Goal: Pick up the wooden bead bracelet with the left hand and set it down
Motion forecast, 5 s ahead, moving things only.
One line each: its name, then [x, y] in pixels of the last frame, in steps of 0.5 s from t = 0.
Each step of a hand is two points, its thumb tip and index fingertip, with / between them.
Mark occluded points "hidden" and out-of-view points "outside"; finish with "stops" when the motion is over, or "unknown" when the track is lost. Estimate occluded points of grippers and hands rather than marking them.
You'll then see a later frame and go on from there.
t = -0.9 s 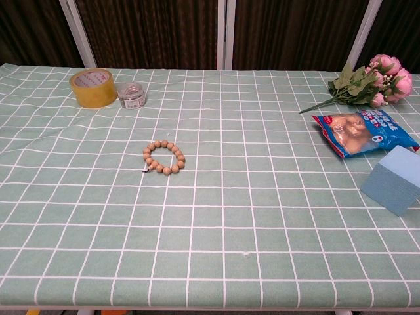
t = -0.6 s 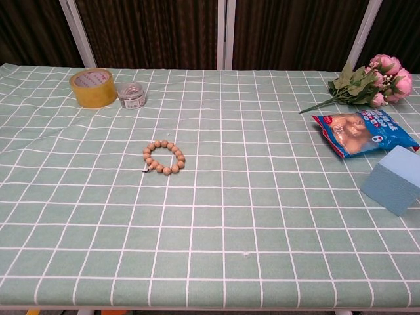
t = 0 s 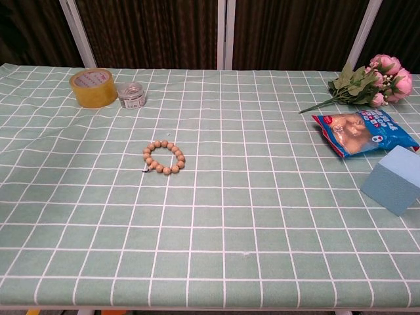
wooden bead bracelet: [164, 157] [164, 157] [164, 157] [165, 157] [165, 157] [159, 154] [146, 129] [140, 92] [124, 77] [113, 78] [101, 78]
left robot hand: outside [129, 154]/[154, 121] [137, 169]/[155, 142] [147, 171]/[155, 152] [151, 169]/[154, 158] [150, 161]/[146, 152] [140, 121]/[137, 120] [130, 70]/[132, 80] [111, 38]/[127, 50] [111, 34]/[129, 66] [106, 40]/[110, 71]

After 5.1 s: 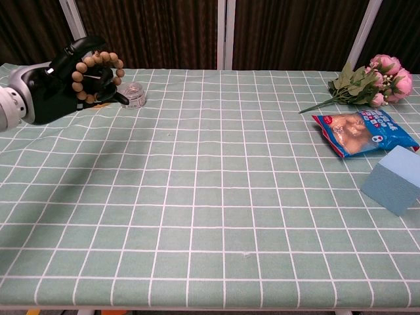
wooden bead bracelet: [98, 77] [102, 73] [115, 86] [112, 91] [110, 93] [108, 94] [111, 94] [125, 91] [124, 79] [126, 93] [138, 163]
left robot hand: [105, 42]/[105, 71] [100, 30]/[110, 63] [114, 44]/[115, 73] [119, 64]/[112, 76] [108, 54]/[110, 78] [108, 64]/[109, 79] [107, 68]/[113, 80] [112, 70]/[132, 80] [97, 46]/[132, 69] [105, 42]/[123, 82] [117, 108]/[118, 93]

